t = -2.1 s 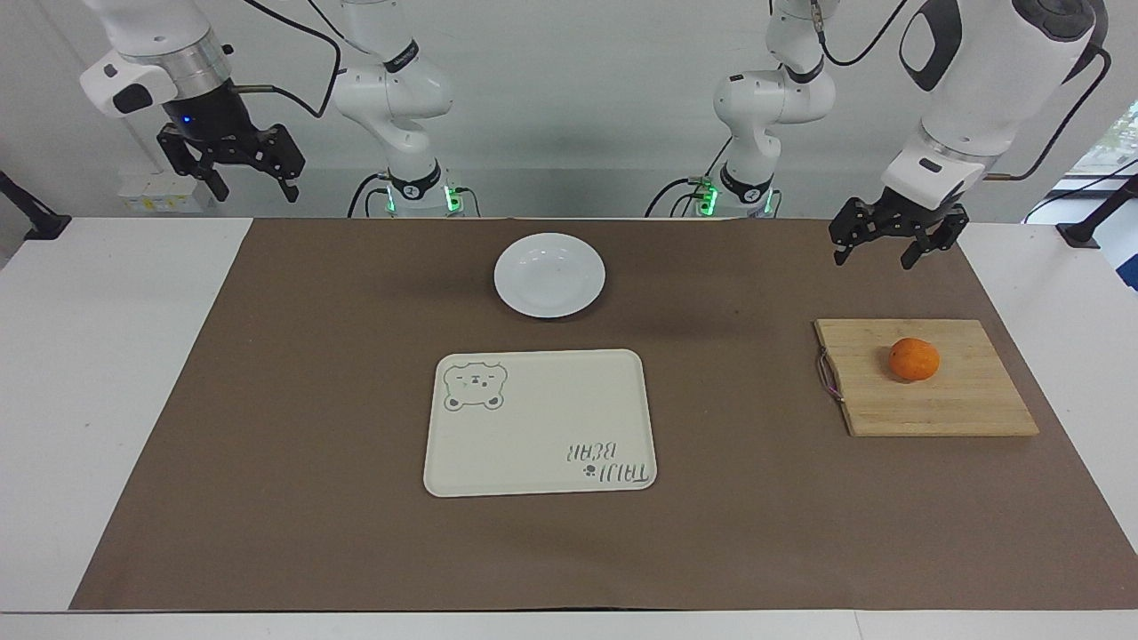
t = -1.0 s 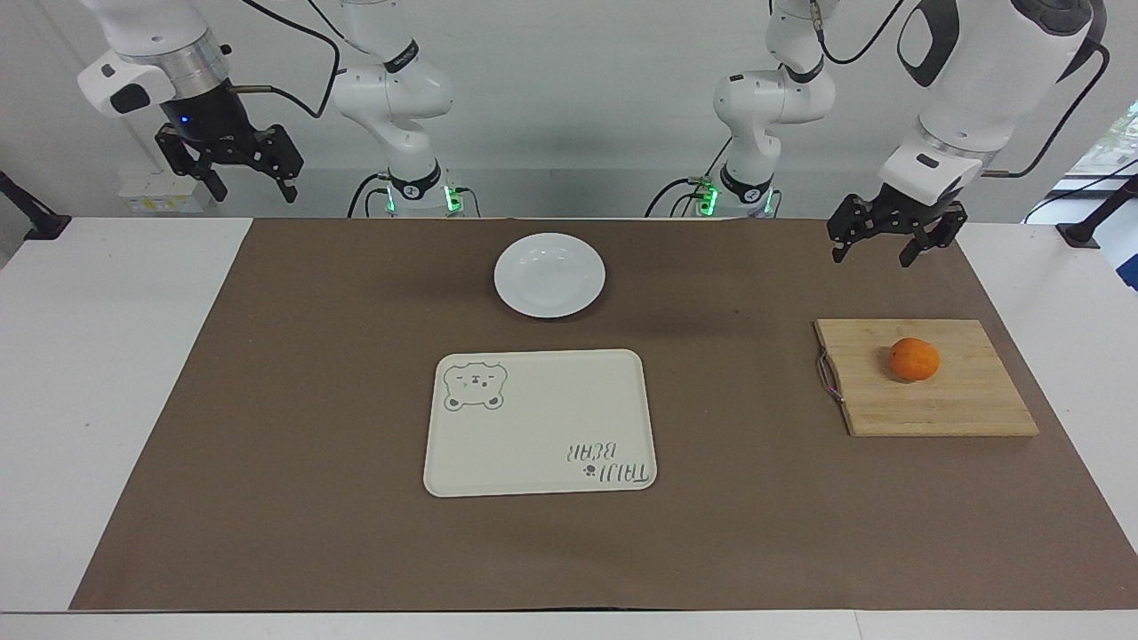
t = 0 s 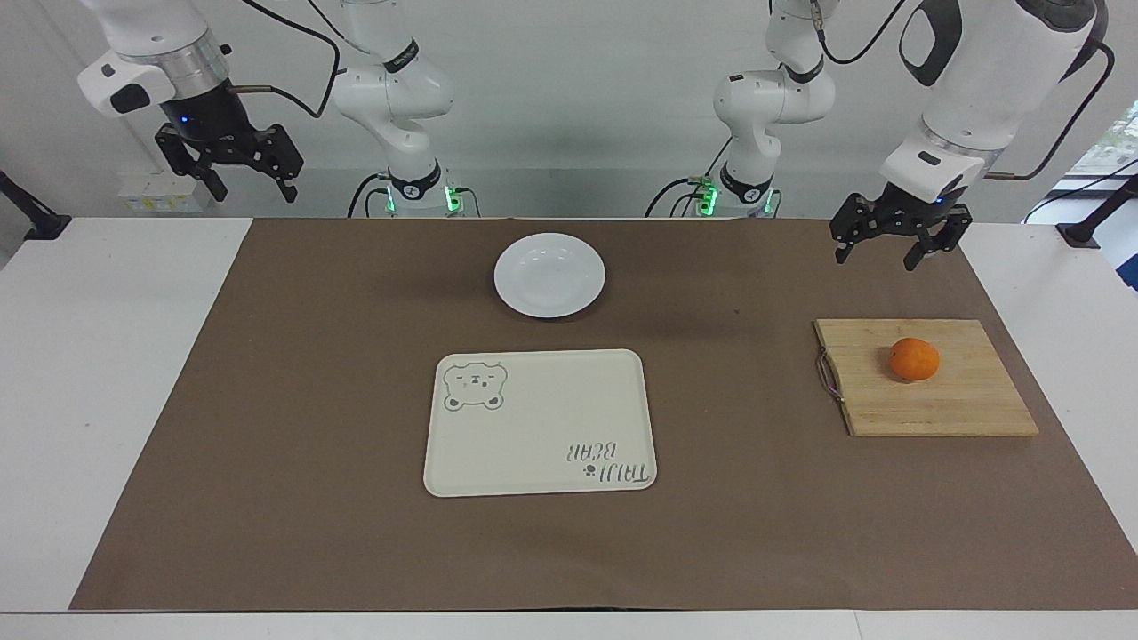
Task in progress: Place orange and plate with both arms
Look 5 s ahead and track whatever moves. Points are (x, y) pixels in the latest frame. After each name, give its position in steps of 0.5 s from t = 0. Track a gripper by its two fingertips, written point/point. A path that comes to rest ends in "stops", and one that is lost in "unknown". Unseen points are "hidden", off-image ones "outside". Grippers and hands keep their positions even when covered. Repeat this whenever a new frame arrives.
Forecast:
orange: (914, 359) (914, 359) (914, 359) (914, 359) (914, 359) (914, 359) (914, 359) (915, 361) (910, 357) (917, 344) (897, 315)
robot's left gripper: (845, 258)/(908, 264) (885, 274)/(953, 286) (908, 296)/(976, 314) (924, 314)/(989, 330) (931, 346)/(989, 359) (906, 352)/(955, 362) (897, 357)/(943, 361) (891, 365)/(937, 368) (888, 360)/(923, 362) (893, 350)/(929, 351) (869, 319)/(910, 318)

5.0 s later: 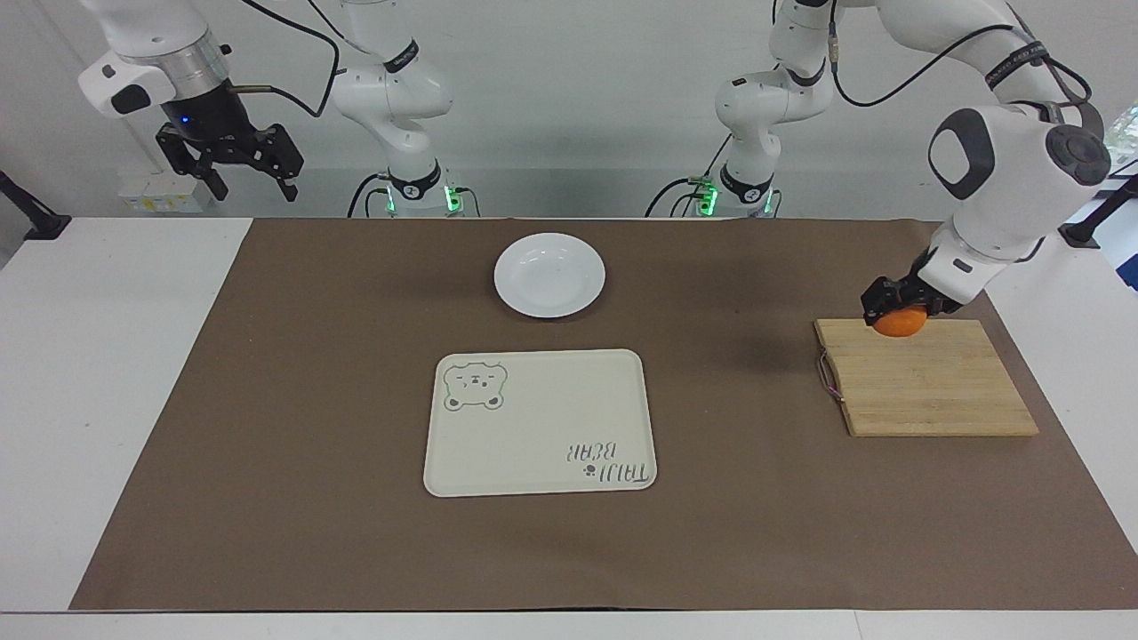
orange: (900, 318) (831, 263) (759, 224) (687, 212) (622, 220) (571, 238) (554, 253) (549, 263) (535, 259) (525, 265) (525, 268)
robot's left gripper: (871, 321)/(912, 321) (813, 266)/(858, 266) (727, 224)/(772, 223) (665, 213)/(708, 218) (605, 218)/(643, 230) (547, 238)/(580, 250) (531, 256)/(561, 269) (527, 261)/(566, 276) (567, 252)/(613, 264) (647, 264)/(700, 279) (734, 283)/(791, 295)
robot's right gripper: (225, 194)/(290, 196) (225, 194)/(290, 196) (225, 194)/(290, 196) (224, 194)/(290, 195) (224, 193)/(290, 195) (224, 193)/(289, 195) (224, 193)/(289, 195) (225, 193)/(289, 195) (270, 207)/(325, 196) (331, 222)/(372, 198) (385, 254)/(414, 229)

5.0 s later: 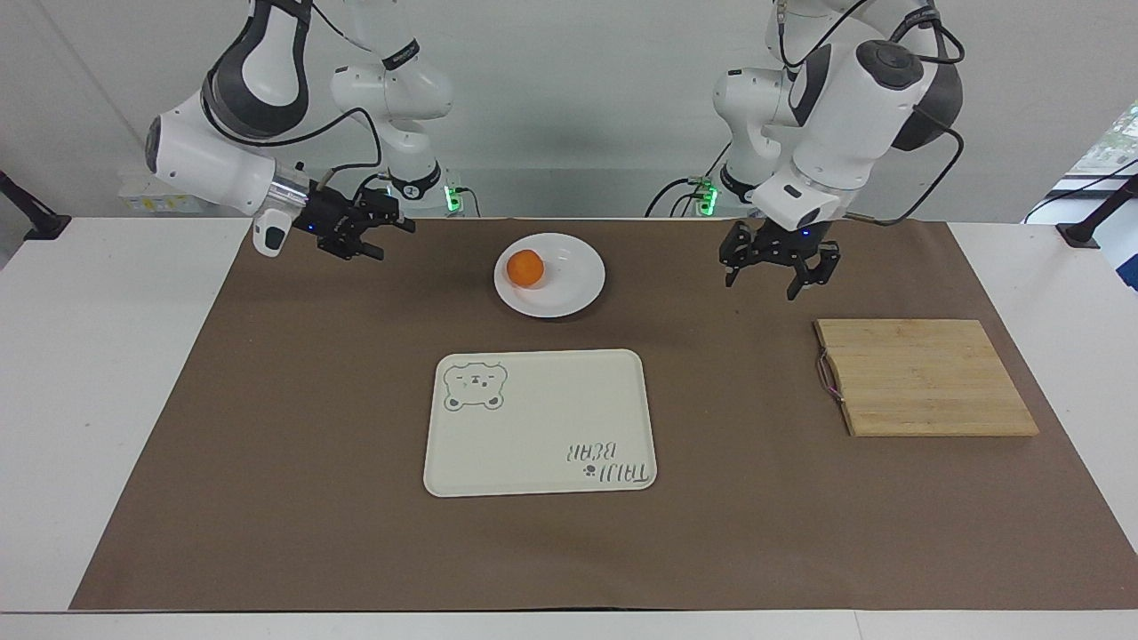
orange: (525, 268) (525, 267) (525, 265) (525, 265) (525, 265) (525, 265) (534, 265) (556, 252) (542, 252) (555, 250) (561, 259)
robot's left gripper: (731, 283)/(787, 295) (779, 275)/(838, 283) (834, 265)/(892, 268) (873, 251)/(931, 252) (875, 242)/(932, 243) stops
robot's right gripper: (383, 253)/(413, 228) (421, 263)/(445, 237) (448, 263)/(466, 236) (477, 265)/(494, 238) (494, 270)/(511, 244) (498, 272)/(515, 247) (512, 271)/(520, 258) (517, 267)/(518, 266) (520, 269)/(521, 268) (529, 266)/(530, 265) (523, 273)/(524, 272)

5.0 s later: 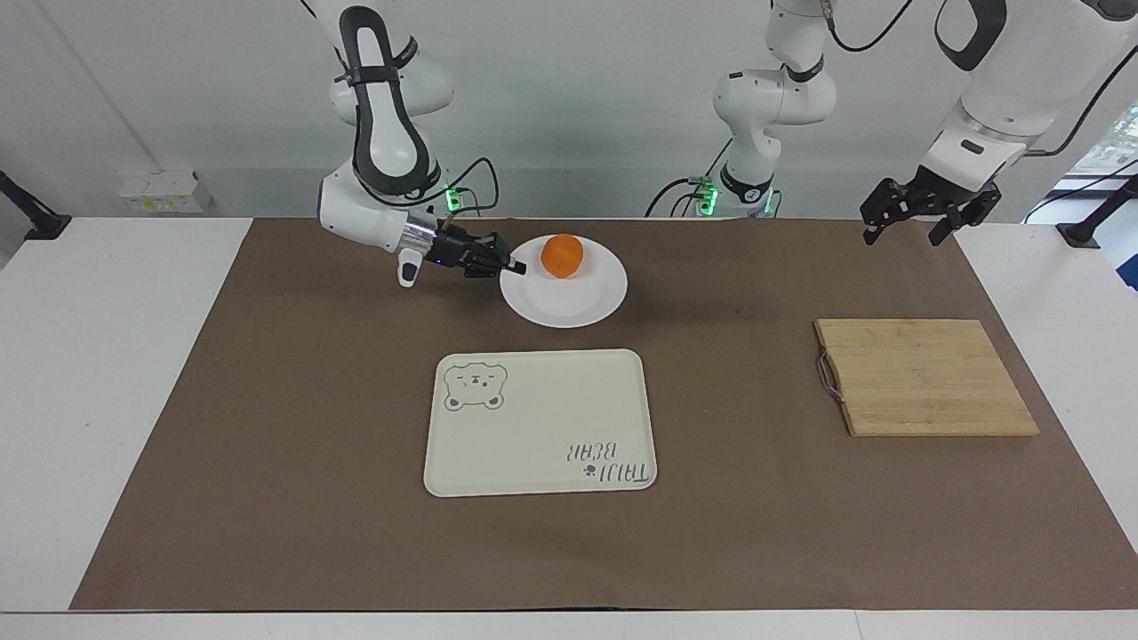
orange: (562, 256) (552, 319) (551, 382) (550, 387) stops
white plate: (564, 281) (553, 349) (553, 414) stops
robot's right gripper: (524, 272)/(525, 271) (511, 325)/(512, 324) (512, 394)/(513, 393) (513, 398)/(514, 397) (492, 395)/(509, 391) (424, 373)/(463, 364) (344, 327)/(394, 322) (275, 261)/(332, 263) (236, 238)/(291, 243) (216, 185)/(281, 189) (223, 189)/(288, 193)

